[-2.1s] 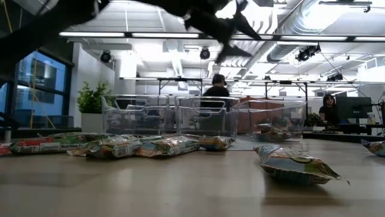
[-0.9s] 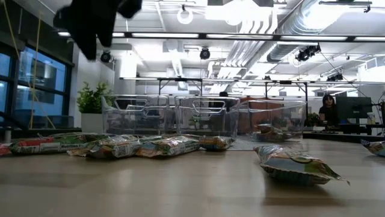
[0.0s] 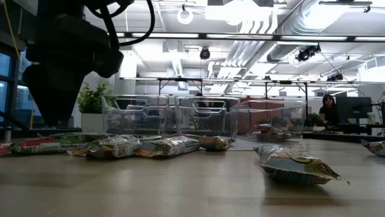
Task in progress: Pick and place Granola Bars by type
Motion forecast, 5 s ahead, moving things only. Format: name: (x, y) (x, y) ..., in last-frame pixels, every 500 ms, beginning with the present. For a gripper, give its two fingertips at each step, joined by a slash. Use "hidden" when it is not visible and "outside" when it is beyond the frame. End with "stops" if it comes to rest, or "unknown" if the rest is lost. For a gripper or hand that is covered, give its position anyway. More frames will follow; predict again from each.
red and green granola bar: (53, 145) (53, 145) (53, 145) (53, 145) (53, 145) (67, 134) (163, 69) (222, 39) (252, 63) (266, 90) (273, 113)
orange and green granola bar: (115, 148) (115, 148) (115, 148) (115, 148) (115, 148) (120, 149) stops
robot's left gripper: (52, 127)/(64, 122) (47, 148)/(56, 146) (47, 156)/(54, 156) (47, 157)/(54, 158) (48, 157)/(52, 159) (60, 144)/(65, 143) (147, 83)/(156, 76) (220, 40)/(226, 34) (257, 75)/(263, 68) (261, 82)/(268, 76) (263, 77)/(274, 61)

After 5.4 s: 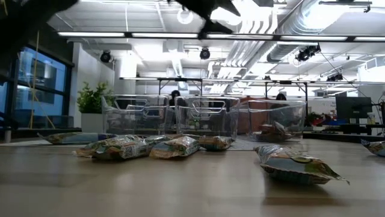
blue and green granola bar: (377, 148) (377, 148) (377, 148) (377, 148) (377, 148) (377, 148) (377, 148) (377, 148) (374, 145) (345, 114) (253, 48)
robot's left gripper: (234, 31)/(242, 15) (166, 13)/(177, 5) (108, 27)/(120, 12) (95, 72)/(105, 52) (57, 73)/(61, 54) (48, 67)/(48, 48) (43, 70)/(42, 51) stops
robot's right gripper: outside outside outside outside (332, 39)/(355, 51) outside outside outside outside (345, 128)/(353, 130) (234, 44)/(238, 47)

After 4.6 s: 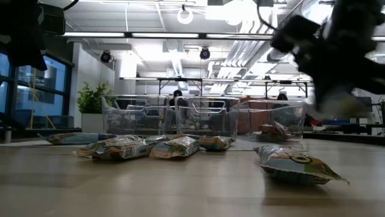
blue and green granola bar: (338, 107) (232, 33) (214, 56) (201, 98) (195, 133) (195, 133) (195, 133) (195, 133) (194, 133) (192, 134) (191, 134)
robot's right gripper: (315, 110)/(322, 113) (226, 34)/(229, 38) (207, 59)/(210, 61) (196, 84)/(201, 87) (181, 61)/(187, 68) (173, 44)/(171, 49) (181, 96)/(176, 100) (180, 124)/(174, 125) (174, 122)/(169, 123) (170, 121)/(163, 122) (171, 124)/(164, 123)

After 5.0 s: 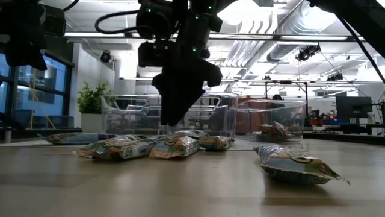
clear plastic bin: (202, 117) (203, 118) (203, 118) (203, 118) (205, 118) (207, 119) stops
robot's right gripper: (171, 124)/(164, 123) (158, 96)/(155, 95) (150, 92)/(147, 91) (150, 127)/(157, 121) (155, 140)/(162, 135) (159, 143)/(167, 138) (158, 142)/(167, 139) (153, 131)/(163, 130) (159, 133)/(169, 131) (160, 137)/(170, 135) (158, 142)/(167, 141)

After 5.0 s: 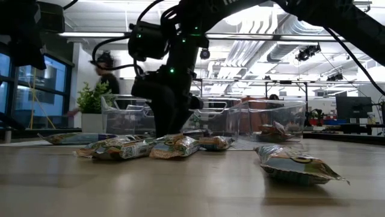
blue and green granola bar: (168, 139) (167, 116) (178, 76) (197, 79) (198, 115) (198, 129) stops
robot's left gripper: (42, 68)/(39, 49) (39, 68)/(36, 48) (39, 68)/(36, 48) (39, 68)/(36, 48) (39, 68)/(36, 48) (48, 67)/(46, 47) (60, 84)/(60, 72) (68, 116)/(70, 112) (78, 136)/(80, 134) (73, 145)/(74, 147) (70, 146)/(71, 148)
robot's right gripper: (158, 142)/(167, 141) (152, 121)/(155, 123) (162, 54)/(165, 56) (198, 75)/(201, 75) (200, 93)/(204, 93) (199, 74)/(206, 76) (232, 12)/(236, 16) outside outside stops

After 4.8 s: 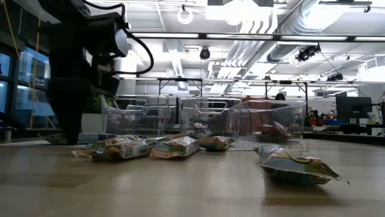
blue and green granola bar: (78, 138) (81, 139) (81, 139) (81, 139) (81, 139) (81, 139) (82, 139) (83, 139) (95, 127) (128, 98) (195, 54)
orange and green granola bar: (174, 147) (179, 147) (179, 147) (179, 147) (179, 147) (180, 147) (180, 147) (181, 147) (183, 147) stops
orange and green granola bar: (216, 143) (223, 143) (223, 143) (223, 143) (223, 143) (224, 143) (225, 143) (227, 143) (230, 144) (235, 144) (235, 144)
robot's left gripper: (71, 146)/(72, 148) (73, 143)/(74, 143) (130, 86)/(133, 80) (142, 59)/(146, 53) (81, 107)/(87, 103) (83, 128)/(91, 126) (82, 145)/(88, 147) (82, 146)/(87, 148) (85, 144)/(88, 144) (136, 102)/(139, 100) (199, 53)/(202, 50)

